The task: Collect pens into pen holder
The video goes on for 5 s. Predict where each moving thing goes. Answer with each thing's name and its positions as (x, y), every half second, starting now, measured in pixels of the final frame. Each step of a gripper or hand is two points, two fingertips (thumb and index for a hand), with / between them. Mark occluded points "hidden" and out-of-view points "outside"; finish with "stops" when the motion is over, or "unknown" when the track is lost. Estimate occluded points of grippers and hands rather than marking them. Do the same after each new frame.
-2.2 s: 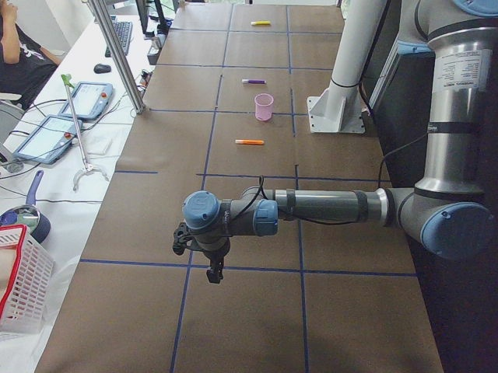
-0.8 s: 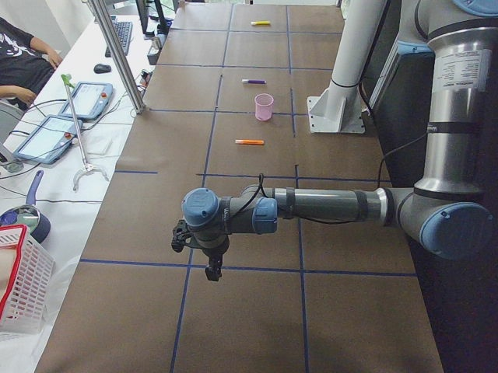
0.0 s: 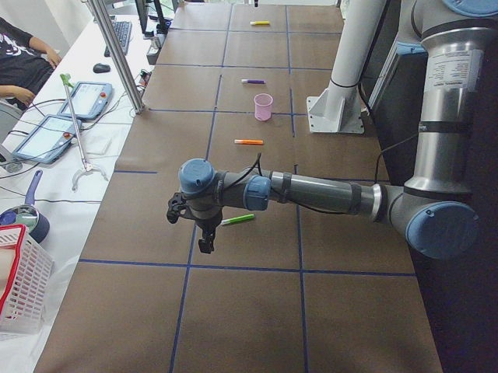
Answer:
robot's left gripper: (211, 243)/(218, 218) (210, 210)/(215, 189) (220, 204)/(222, 184) (222, 205)/(226, 187) (221, 210)/(225, 191) (221, 217)/(224, 198) (224, 221)/(227, 202) (224, 226)/(227, 207) stops
robot's right gripper: (257, 8)/(256, 2) (258, 9)/(257, 2) (260, 14)/(258, 7) (261, 23)/(259, 17) stops

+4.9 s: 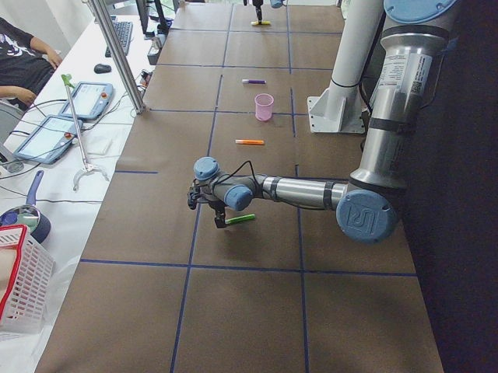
green pen: (238, 220) (238, 220) (239, 220) (239, 218) (236, 211) (225, 195) (214, 179) (212, 151) (215, 115) (226, 96) (244, 91)
human hand on the left: (36, 96)/(31, 106) (36, 96)/(31, 106) (36, 96)/(31, 106) (36, 96)/(31, 106) (36, 96)/(31, 106) (36, 96)/(31, 106) (36, 96)/(31, 106) (41, 83)/(40, 91) (50, 61)/(55, 67) (56, 51)/(63, 56) (59, 51)/(66, 54)
robot's left gripper: (224, 226)/(225, 207) (224, 226)/(225, 207) (224, 225)/(225, 210) (224, 221)/(225, 214) (224, 217)/(225, 214) (217, 206)/(217, 203) (201, 184)/(203, 181) (184, 138)/(186, 135) (194, 104)/(196, 101) (215, 82)/(217, 79) (237, 77)/(238, 74)

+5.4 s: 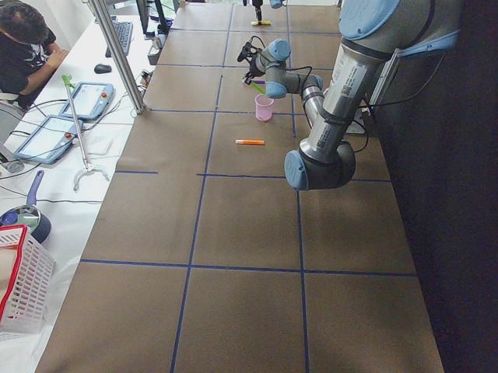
green pen: (258, 87) (258, 92) (259, 97) (260, 100) (261, 102) (262, 104) (262, 105) hidden hidden hidden hidden
yellow pen: (261, 23) (261, 23) (261, 23) (261, 23) (261, 23) (261, 23) (261, 23) (257, 22) (250, 19) (243, 16) (237, 17)
human hand on the left: (61, 51)/(68, 53) (60, 49)/(67, 52) (60, 47)/(67, 51) (59, 46)/(66, 51) (58, 47)/(64, 52) (57, 47)/(63, 53) (57, 48)/(63, 53) (56, 48)/(63, 51) (54, 47)/(62, 48) (52, 46)/(61, 46) (51, 45)/(60, 44)
human hand on the right: (58, 53)/(63, 58) (60, 51)/(66, 55) (62, 48)/(68, 52) (64, 46)/(71, 49) (66, 44)/(73, 46) (68, 43)/(75, 44) (69, 41)/(77, 42) (66, 43)/(74, 44) (61, 46)/(68, 48) (55, 49)/(62, 52) (53, 50)/(60, 54)
robot's left gripper: (244, 80)/(245, 77) (244, 86)/(245, 84) (246, 91)/(247, 89) (246, 92)/(250, 85) (244, 93)/(253, 78) (233, 100)/(240, 85) (228, 113)/(233, 98) (230, 121)/(233, 105) (232, 127)/(235, 112) (235, 136)/(238, 121) (233, 144)/(237, 130)
robot's right gripper: (259, 26)/(257, 20) (259, 26)/(257, 20) (259, 26)/(257, 20) (259, 26)/(257, 20) (259, 26)/(257, 20) (259, 26)/(257, 20) (259, 26)/(258, 22) (259, 26)/(258, 23) (256, 25)/(256, 24) (246, 20)/(245, 19) (233, 17)/(232, 16)

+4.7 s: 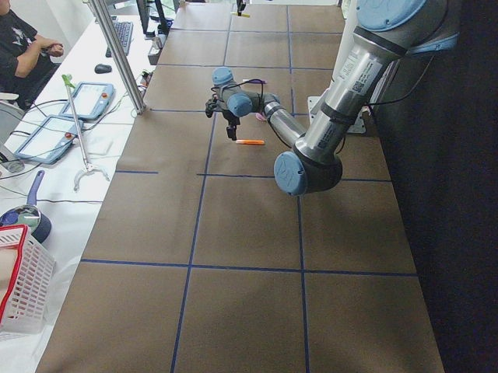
yellow pen: (240, 15) (234, 19) (228, 23) (231, 41) (239, 59) (247, 72) (252, 82) (256, 89) (258, 93) (259, 97) (261, 100)
human hand on the left: (51, 45)/(61, 44) (51, 45)/(60, 44) (50, 44)/(58, 44) (50, 44)/(58, 44) (44, 36)/(51, 39) (35, 31)/(41, 36) (25, 32)/(32, 37) (21, 32)/(28, 38) (20, 32)/(27, 38) (18, 31)/(24, 36) (15, 29)/(22, 34)
human hand on the right: (53, 51)/(60, 54) (53, 50)/(60, 54) (53, 50)/(61, 53) (55, 49)/(64, 50) (54, 38)/(64, 42) (44, 32)/(54, 40) (29, 34)/(38, 42) (23, 35)/(32, 44) (22, 34)/(29, 43) (18, 31)/(18, 37) (14, 29)/(8, 31)
robot's right gripper: (239, 17)/(238, 16) (229, 18)/(228, 17) (226, 25)/(225, 24) (226, 40)/(225, 39) (237, 60)/(235, 59) (245, 75)/(243, 73) (252, 85)/(250, 84) (255, 93)/(253, 92) (255, 95)/(254, 94) (257, 96)/(252, 89) (253, 90)/(246, 81)

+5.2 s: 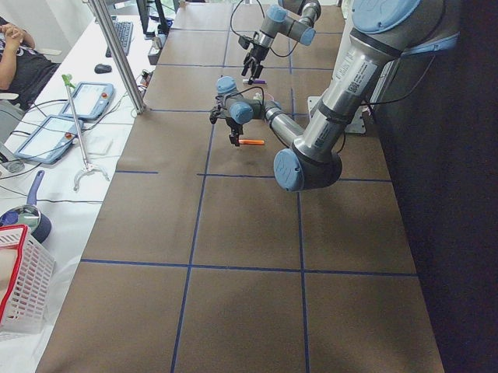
orange pen: (250, 142) (250, 143) (250, 144) (243, 137) (233, 123) (227, 101) (225, 89) (225, 82) (227, 77) (233, 80) (243, 86)
human hand on the left: (14, 29)/(21, 33) (17, 30)/(23, 35) (19, 32)/(26, 37) (17, 30)/(24, 35) (14, 28)/(21, 32) (13, 27)/(19, 31) (13, 27)/(19, 31) (13, 28)/(20, 32) (13, 29)/(20, 32) (12, 28)/(18, 31) (10, 27)/(12, 27)
robot's left gripper: (237, 147)/(241, 134) (238, 148)/(241, 138) (239, 145)/(240, 142) (236, 142)/(237, 139) (219, 123)/(220, 121) (214, 98)/(215, 95) (209, 80)/(210, 77) (210, 74)/(211, 71) (216, 73)/(216, 70) (224, 75)/(225, 72) (241, 77)/(242, 74)
robot's right gripper: (249, 86)/(243, 78) (240, 74)/(236, 67) (237, 70)/(233, 63) (234, 64)/(230, 57) (236, 65)/(233, 55) (240, 74)/(238, 64) (243, 80)/(242, 69) (246, 82)/(245, 72) (248, 85)/(247, 75) stops

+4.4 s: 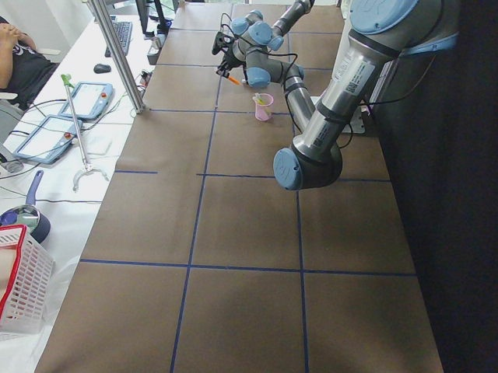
orange pen: (231, 78) (241, 85) (251, 91) (261, 98) (262, 101) (263, 105) (264, 107) hidden hidden hidden (264, 107)
human hand on the left: (12, 28)/(19, 32) (10, 27)/(14, 28) (8, 26)/(8, 24) (6, 26)/(2, 20) (6, 26)/(2, 21) (6, 26)/(2, 21) (6, 27)/(2, 21) (5, 29)/(2, 23) stops
robot's left gripper: (222, 76)/(223, 73) (238, 76)/(238, 73) (248, 84)/(249, 81) (251, 91)/(252, 89) (252, 92)/(253, 89) (252, 95)/(256, 82) (248, 92)/(252, 76) (229, 99)/(233, 82) (209, 108)/(215, 91) (193, 123)/(200, 105) (177, 164)/(186, 144)

